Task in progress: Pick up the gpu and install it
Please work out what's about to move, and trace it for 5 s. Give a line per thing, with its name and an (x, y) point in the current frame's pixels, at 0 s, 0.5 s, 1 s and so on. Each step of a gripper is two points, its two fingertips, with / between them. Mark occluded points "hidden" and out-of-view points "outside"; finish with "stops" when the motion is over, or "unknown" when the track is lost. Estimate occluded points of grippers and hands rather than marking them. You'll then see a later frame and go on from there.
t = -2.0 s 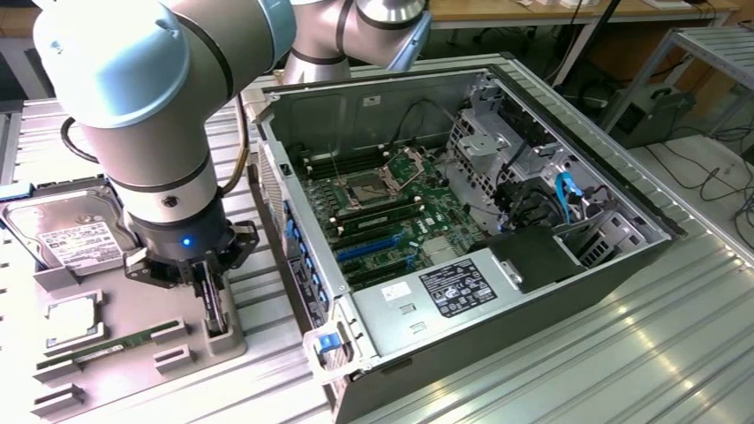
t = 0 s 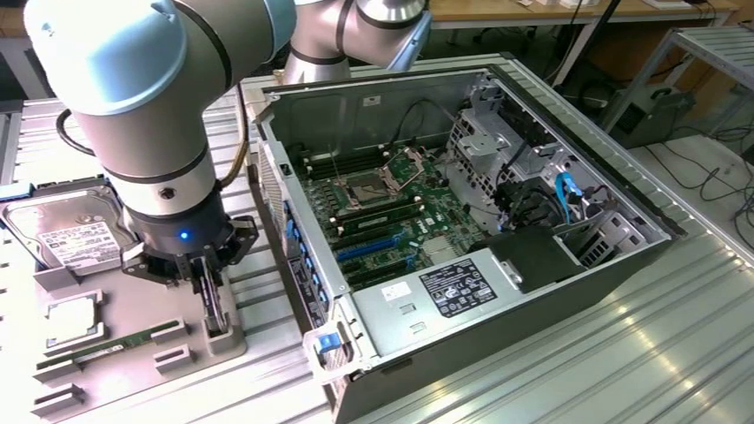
graphics card: (209, 293) (207, 290) (206, 287) (205, 284) (203, 281) (202, 277) (200, 272) (198, 267) (196, 261) (194, 254) (191, 248)
gripper: (216, 282)/(200, 287) (215, 279)/(199, 283) (214, 276)/(198, 281) (213, 273)/(197, 278) (212, 270)/(196, 275) (211, 266)/(194, 271) (210, 262)/(192, 266) (208, 256)/(190, 261) (206, 250)/(188, 255) (204, 243)/(185, 248) (202, 236)/(183, 241)

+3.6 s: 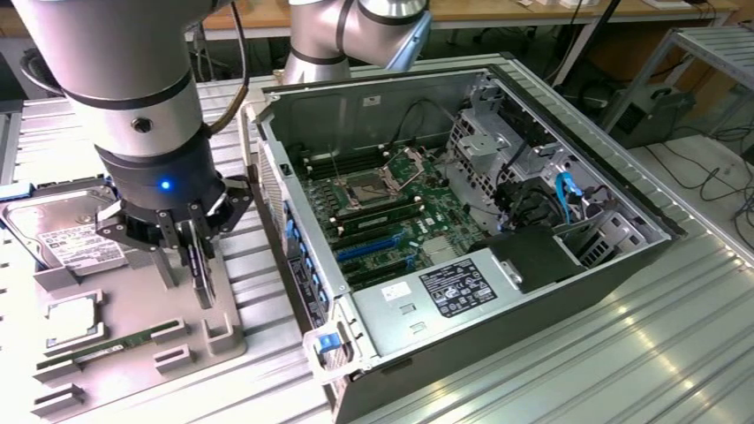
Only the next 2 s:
graphics card: (198, 266) (196, 260) (193, 253) (191, 247) (188, 240)
gripper: (207, 254)/(190, 259) (205, 248)/(187, 253) (203, 241)/(185, 246) (201, 235)/(182, 240) (199, 228)/(180, 233)

